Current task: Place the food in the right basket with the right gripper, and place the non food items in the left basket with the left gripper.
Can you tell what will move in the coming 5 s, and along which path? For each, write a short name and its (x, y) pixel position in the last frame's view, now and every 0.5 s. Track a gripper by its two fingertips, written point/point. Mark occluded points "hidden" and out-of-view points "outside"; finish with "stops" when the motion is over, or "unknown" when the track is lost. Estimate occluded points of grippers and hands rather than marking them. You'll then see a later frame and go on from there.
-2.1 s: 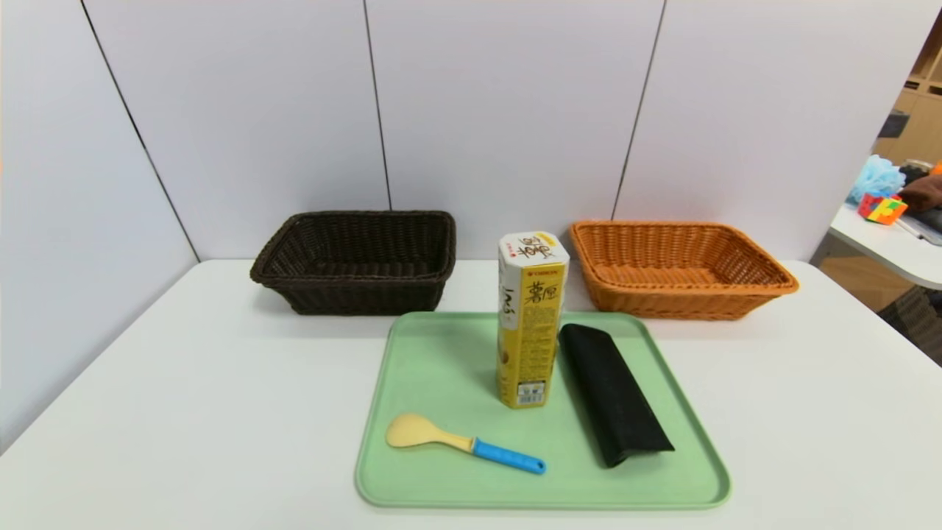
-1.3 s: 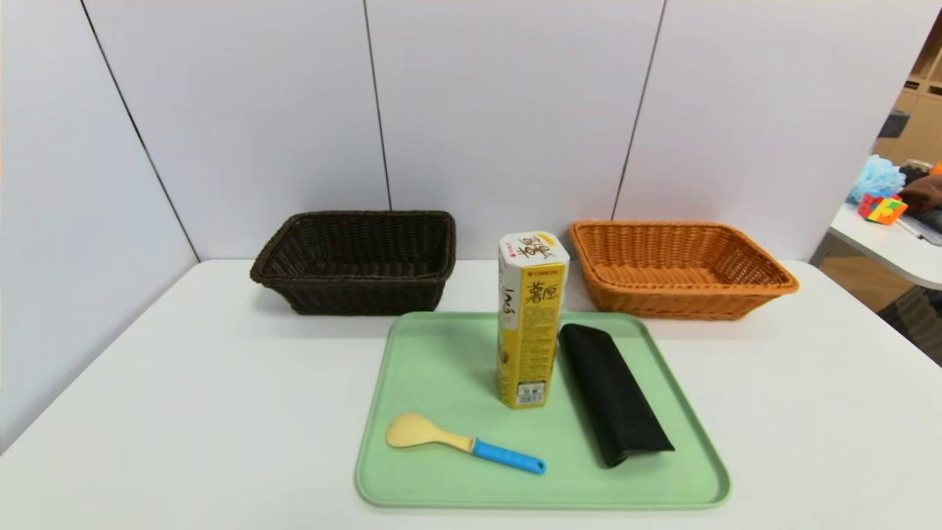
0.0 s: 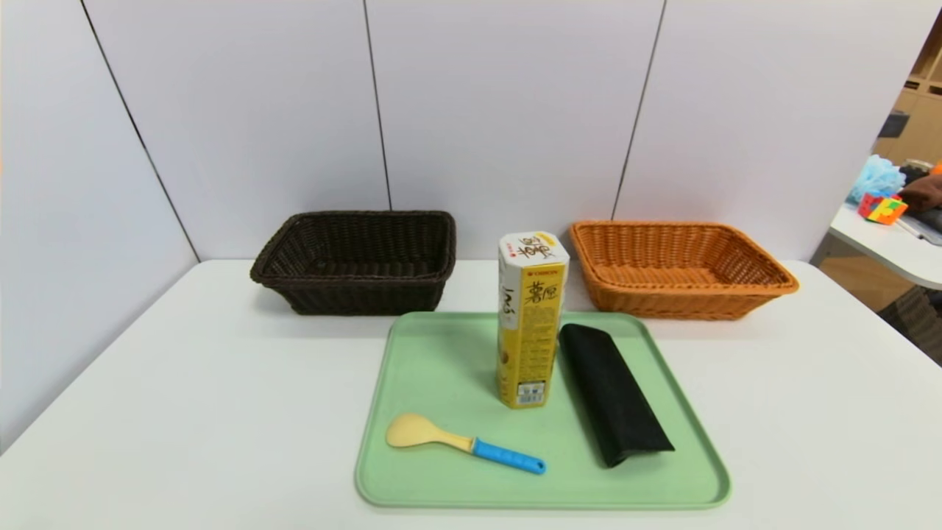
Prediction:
robot's left gripper: outside outside/(87, 497) (85, 386)/(165, 411) (189, 342)/(253, 366) (292, 342)/(347, 381) (402, 327)/(448, 384) (461, 375)/(485, 452) (476, 397)/(481, 484) (484, 415)/(480, 503) (486, 403)/(482, 484) (487, 395)/(481, 475)
robot's right gripper: outside outside (899, 415)/outside (822, 375)/(893, 359) (785, 383)/(850, 365) (762, 388)/(824, 369) (752, 402)/(813, 383) (748, 408)/(809, 389) (747, 411)/(807, 392) stops

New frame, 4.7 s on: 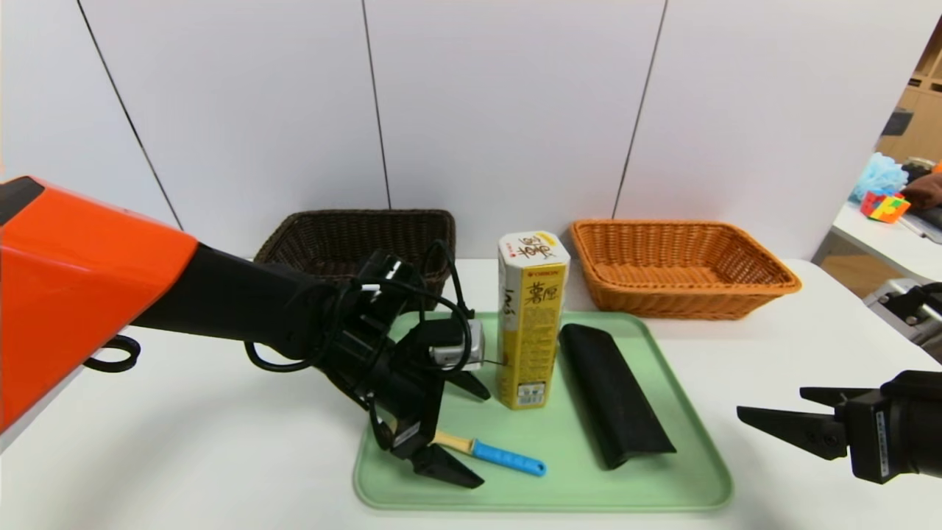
yellow spoon with blue handle: (462, 443) (462, 443) (462, 443) (462, 443) (462, 442) (458, 436) (455, 429) (427, 385) (375, 300) (372, 242) (369, 233)
robot's left gripper: (484, 400)/(479, 480) (491, 390)/(485, 469) (489, 395)/(482, 475) (487, 400)/(480, 481) (486, 404)/(479, 485) (484, 424)/(481, 460) (481, 437)/(480, 444) (448, 408)/(447, 415) (384, 305)/(385, 311) (380, 234)/(381, 239) (375, 223)/(376, 227)

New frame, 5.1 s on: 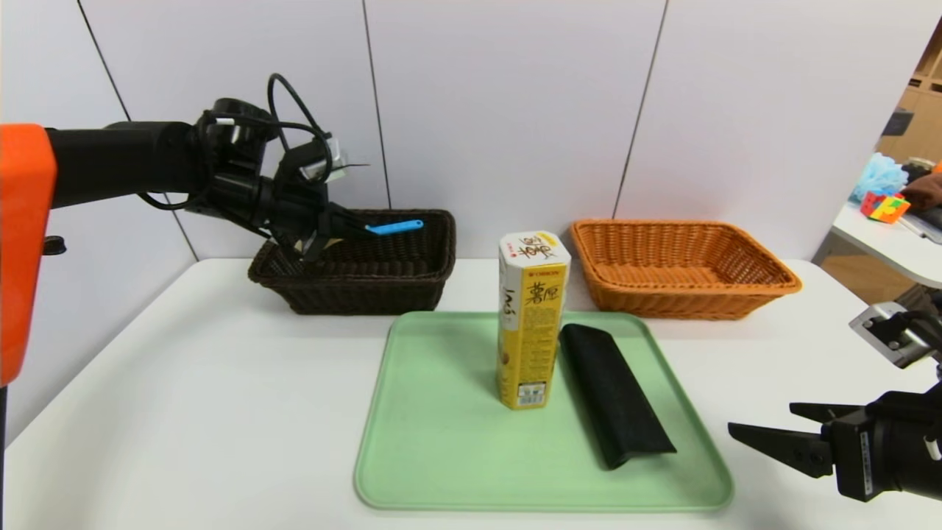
yellow spoon with blue handle: (368, 234) (369, 249) (369, 252) (369, 253) (371, 258) (373, 264) stops
robot's left gripper: (373, 228)/(374, 232) (377, 245)/(378, 249) (378, 255)/(378, 258) (378, 254)/(379, 257) (377, 250)/(378, 253) (375, 243)/(379, 257) (368, 220)/(379, 247) (349, 226)/(361, 251) (344, 318)/(350, 358) (373, 334)/(368, 408) (395, 329)/(386, 409)
robot's right gripper: (736, 428)/(795, 407) (735, 438)/(794, 417) (733, 439)/(792, 417) (731, 438)/(788, 415) (729, 440)/(787, 416) (729, 439)/(787, 415) (728, 433)/(786, 409) (725, 413)/(781, 389) (719, 409)/(774, 382) (706, 405)/(759, 373) (689, 400)/(740, 365)

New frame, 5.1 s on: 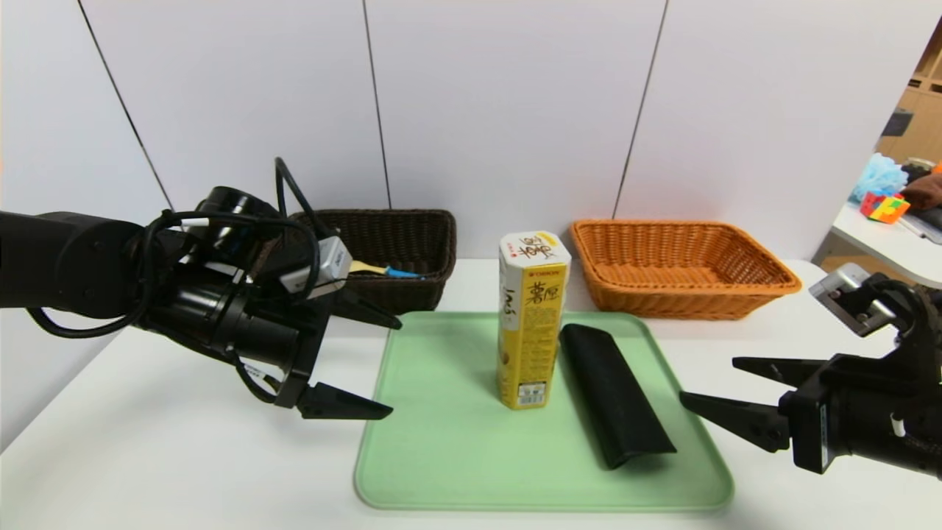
robot's left gripper: (396, 332)/(386, 412) (385, 353)/(381, 426) (365, 358)/(362, 436) (346, 345)/(343, 423) stops
robot's right gripper: (687, 398)/(738, 364) (682, 399)/(732, 363) (668, 378)/(717, 341) (602, 357)/(650, 313) (556, 348)/(609, 297) (520, 334)/(581, 291) (498, 330)/(562, 292) (495, 319)/(563, 287) (495, 304)/(565, 275) (509, 298)/(553, 281) (514, 294)/(550, 280)

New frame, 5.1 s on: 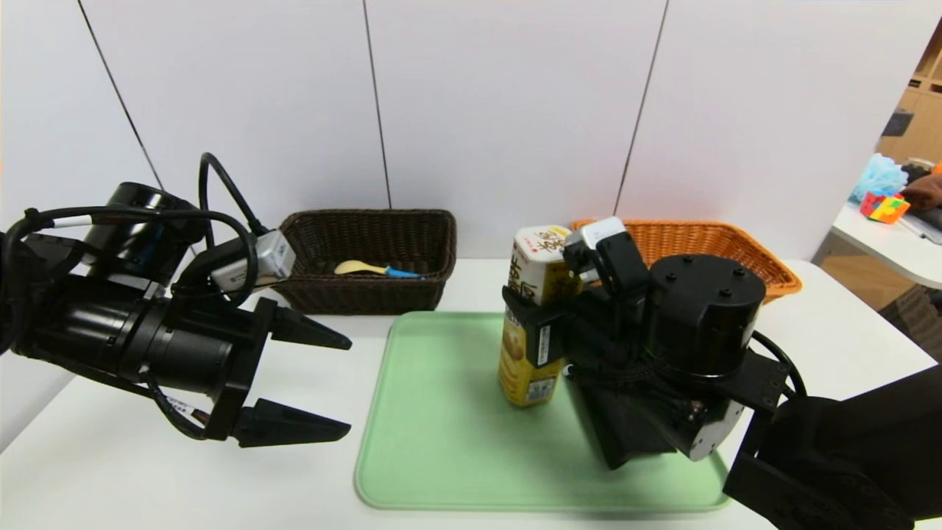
yellow potato chip box: (539, 315) (569, 261) (613, 206) (645, 184) (671, 181) (678, 200) (676, 216) stops
robot's right gripper: (515, 289)/(551, 276) (541, 237)/(579, 227) (600, 174)/(639, 169) (636, 141)/(674, 139) (657, 154)/(693, 152) (665, 179)/(699, 177) (661, 194)/(695, 192) (654, 191)/(707, 188) (663, 187)/(727, 183) (682, 214)/(754, 208) (731, 246)/(812, 239)

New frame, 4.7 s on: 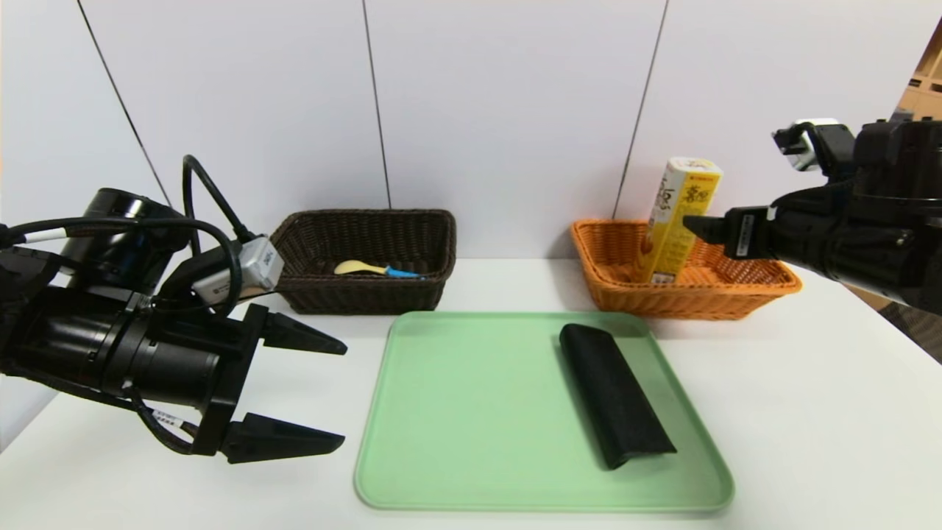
robot's left gripper: (338, 356)/(335, 440) (340, 349)/(337, 433) (338, 351)/(342, 428) (298, 344)/(342, 383) (238, 368)/(309, 389) (226, 377)/(297, 401) (226, 380)/(297, 404) (226, 383)/(297, 407) stops
robot's right gripper: (696, 221)/(770, 215) (747, 267)/(830, 259) (764, 309)/(845, 296) (753, 320)/(829, 302) (698, 330)/(766, 303) (638, 338)/(705, 313) (591, 353)/(664, 344) (584, 361)/(659, 358) (570, 379)/(643, 371) (572, 393)/(645, 383) (592, 393)/(629, 387)

